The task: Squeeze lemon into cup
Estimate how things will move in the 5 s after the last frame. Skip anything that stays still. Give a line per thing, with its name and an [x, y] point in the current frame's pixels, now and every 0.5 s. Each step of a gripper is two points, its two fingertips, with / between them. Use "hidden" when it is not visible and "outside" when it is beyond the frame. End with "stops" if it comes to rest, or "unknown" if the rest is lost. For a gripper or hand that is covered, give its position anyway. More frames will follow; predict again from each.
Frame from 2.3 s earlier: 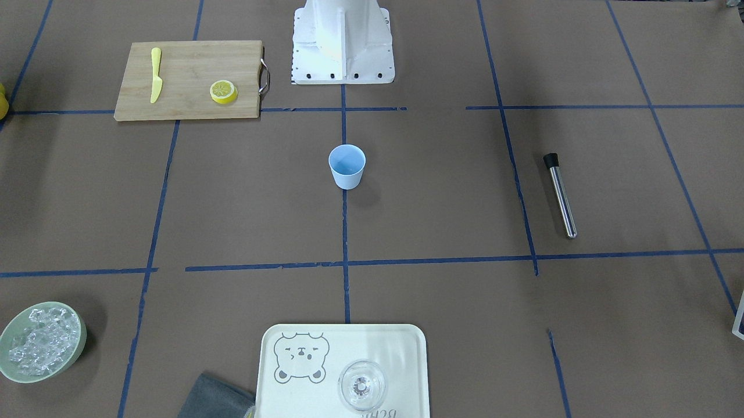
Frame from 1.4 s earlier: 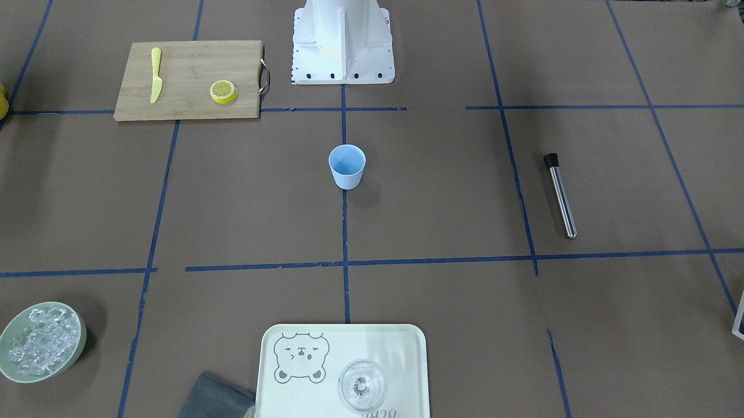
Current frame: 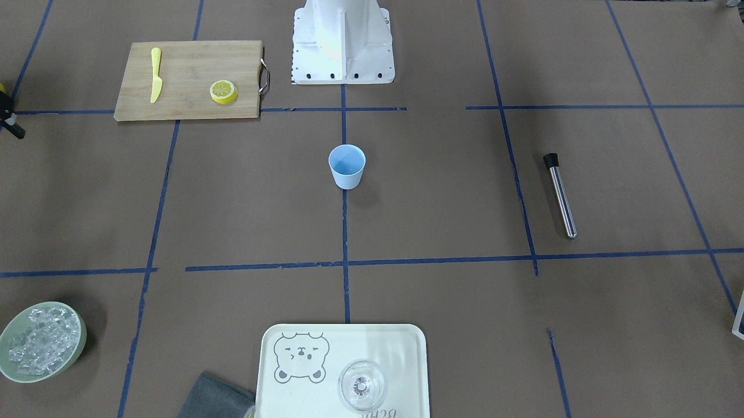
robot's right gripper: [18, 137]/outside [105, 116]/[61, 128] [163, 109]/[122, 116] [221, 104]/[183, 107] [246, 91]/[209, 93] [241, 90]/[205, 91] [240, 91]/[204, 93] [240, 92]/[207, 94] [237, 95]/[210, 96] [237, 94]/[212, 95] [242, 84]/[217, 86]

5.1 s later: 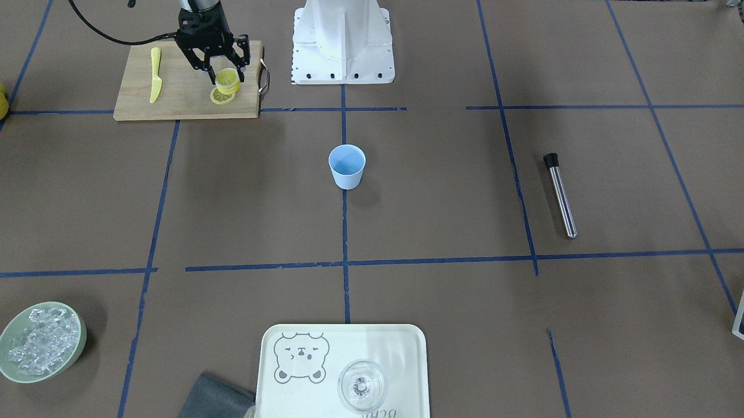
stack of lemon slices: [228, 79] [244, 86] [260, 93] [277, 100] [330, 133] [341, 149] [346, 162] stops
single lemon slice: [228, 85] [238, 99] [247, 114] [257, 129] stops
robot's left gripper: outside/[743, 125] outside/[743, 125] outside/[743, 125] outside/[743, 125] outside/[742, 125] outside/[742, 125] outside/[742, 126] outside/[742, 126] outside/[738, 128] outside/[729, 131] outside
robot's right gripper: [242, 83]/[218, 85] [241, 82]/[221, 84] [262, 88]/[243, 89] [302, 115]/[282, 114] [343, 141]/[322, 140] [353, 155]/[336, 154] [360, 155]/[328, 153] [366, 151]/[323, 150] [338, 168]/[291, 171] [227, 204]/[172, 214] [85, 198]/[25, 215]

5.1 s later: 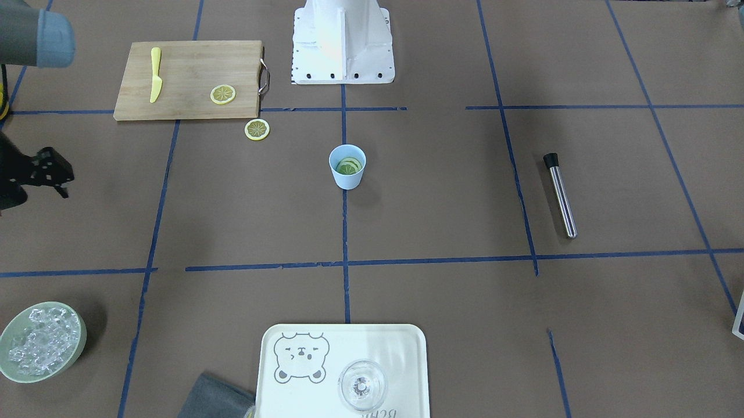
steel muddler with black tip: [560, 195] [560, 195] [560, 195] [560, 195] [560, 195] [560, 195] [561, 195] [562, 195] [564, 195] [556, 192] [536, 193]
robot's left gripper: outside outside [718, 187]/[669, 163] [627, 198]/[588, 183] [598, 214]/[568, 210] [585, 216]/[561, 215] [576, 216]/[553, 214] [574, 217]/[552, 216] [572, 218]/[555, 217] [564, 216]/[552, 215] [538, 215]/[525, 211]
robot's right gripper: [67, 195]/[5, 212] outside outside outside stops

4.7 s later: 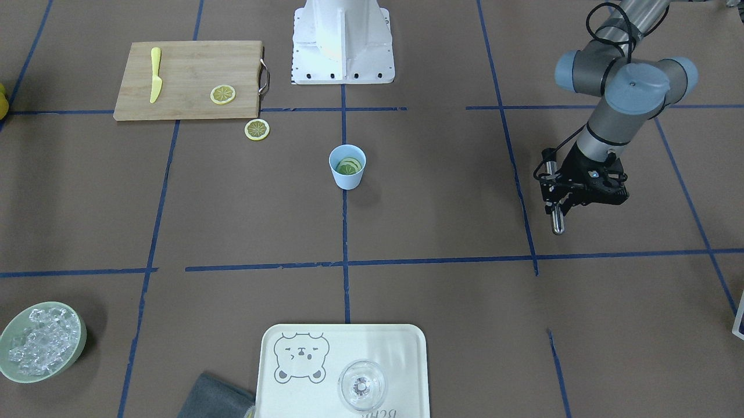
steel muddler with black tip: [553, 190] [528, 195] [489, 176] [449, 156] [401, 135] [356, 117] [347, 131] [342, 141] [341, 143] [337, 133] [346, 134]
robot's left gripper: [560, 214]/[548, 213] [526, 216]/[513, 211] [493, 205]/[480, 195] [441, 155]/[431, 142] [372, 113]/[366, 100] [352, 115]/[346, 102] [338, 125]/[331, 113] [335, 136]/[328, 125] [337, 145]/[330, 134] [334, 139]/[327, 128] [336, 118]/[328, 105]

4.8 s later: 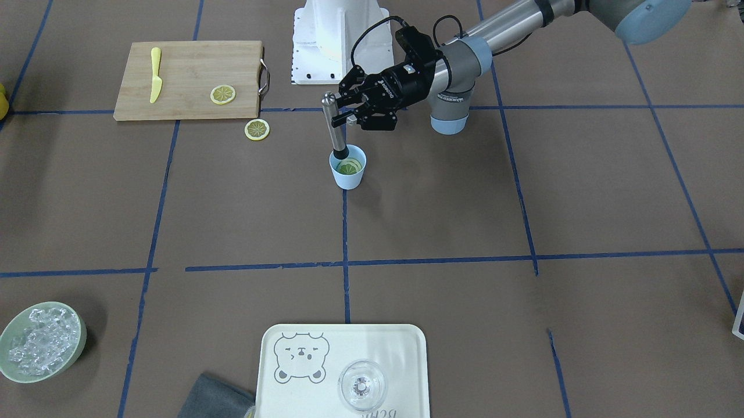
steel muddler with black tip: [335, 127] [360, 144] [400, 168] [448, 196] [486, 204] [519, 204] [553, 203] [561, 204] stops
robot's left gripper: [331, 123]/[324, 112] [350, 128]/[340, 115] [388, 173]/[375, 162] [437, 220]/[423, 212] [502, 227]/[487, 222] [555, 220]/[541, 218] [569, 224]/[557, 224] [574, 224]/[556, 225] [587, 222]/[545, 220] [706, 230]/[652, 219] outside

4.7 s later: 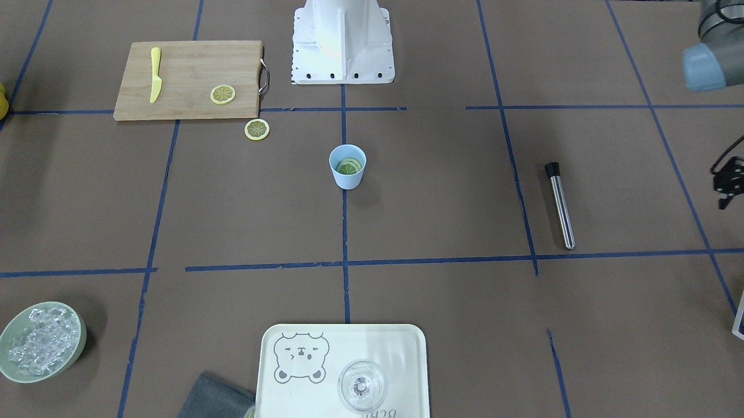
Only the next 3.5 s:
robot's left gripper: outside/[705, 210] outside outside outside stops

